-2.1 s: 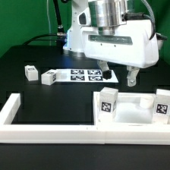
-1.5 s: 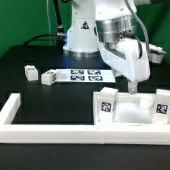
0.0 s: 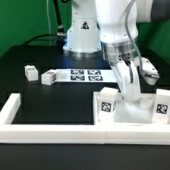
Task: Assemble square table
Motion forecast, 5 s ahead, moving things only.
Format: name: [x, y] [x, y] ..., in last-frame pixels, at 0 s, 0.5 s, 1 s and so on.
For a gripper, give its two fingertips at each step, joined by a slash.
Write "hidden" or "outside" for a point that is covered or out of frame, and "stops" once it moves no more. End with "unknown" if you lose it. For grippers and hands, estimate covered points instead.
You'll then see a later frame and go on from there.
white square tabletop with two legs: [131, 112] [131, 112] [127, 110] [122, 109] [118, 107] [106, 104] [105, 101] [101, 98] [96, 97] [101, 100] [114, 103]
gripper: [124, 94]/[128, 102] [125, 97]/[125, 99] [125, 97]/[125, 99] [116, 96]/[117, 97] [97, 94]/[99, 95] [77, 96]/[80, 96] [72, 98]/[74, 98] [80, 102]/[82, 101] [75, 102]/[77, 102] [101, 112]/[101, 110] [105, 113]/[105, 112]

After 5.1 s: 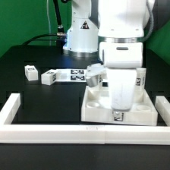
white square tabletop with two legs: [118, 104] [131, 110] [131, 112] stops
gripper: [113, 114]/[113, 113] [137, 122]/[137, 121] [136, 126]/[134, 121] [137, 131]/[131, 117] [136, 131]/[129, 116] [93, 81]/[95, 73] [87, 83]/[99, 76] [46, 72]/[69, 68] [45, 72]/[72, 70] [40, 71]/[64, 72] [37, 71]/[58, 72]

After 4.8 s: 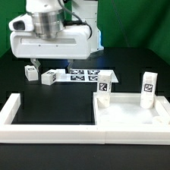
white table leg: [50, 77] [50, 77] [50, 77] [51, 77] [51, 77] [51, 77] [51, 73] [52, 65] [59, 59] [62, 54] [95, 58]
gripper: [42, 72]/[65, 73] [39, 73]/[60, 73] [36, 76]/[56, 76] [34, 78]/[53, 78] [40, 77]/[59, 78] [45, 78]/[54, 78] [46, 78]/[54, 78] [46, 65]/[55, 64] [48, 64]/[58, 64] [56, 50]/[68, 49] [93, 51]/[107, 51]

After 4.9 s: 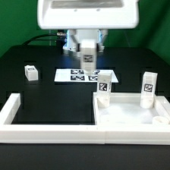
white table leg: [88, 57] [123, 64] [147, 74] [154, 80] [160, 86] [162, 93] [164, 99] [165, 103] [164, 104] stops
gripper: [82, 51]/[96, 51] [117, 57]/[131, 56] [141, 66]/[156, 66] [149, 72]/[163, 72] [156, 80]/outside [158, 90]/outside [161, 93]/outside [161, 98]/outside [155, 98]/outside [152, 98]/outside [152, 90]/outside

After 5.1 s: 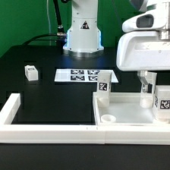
white table leg: [164, 105] [164, 105] [162, 104] [159, 104] [162, 105] [165, 106] stops
gripper: [152, 92]/outside [150, 93]/outside [143, 101]/outside [152, 100]/[167, 101] [160, 99]/outside [166, 100]/outside [157, 98]/outside [150, 101]/outside [152, 102]/outside [157, 102]/outside [157, 102]/[163, 107]

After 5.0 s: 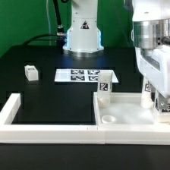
gripper: [157, 102]/[163, 107] [156, 100]/[165, 108] [154, 99]/[167, 110] [158, 98]/outside [157, 100]/outside [157, 102]/outside [161, 102]/outside [162, 103]/[168, 107] [157, 102]/outside [148, 103]/outside [154, 105]/outside

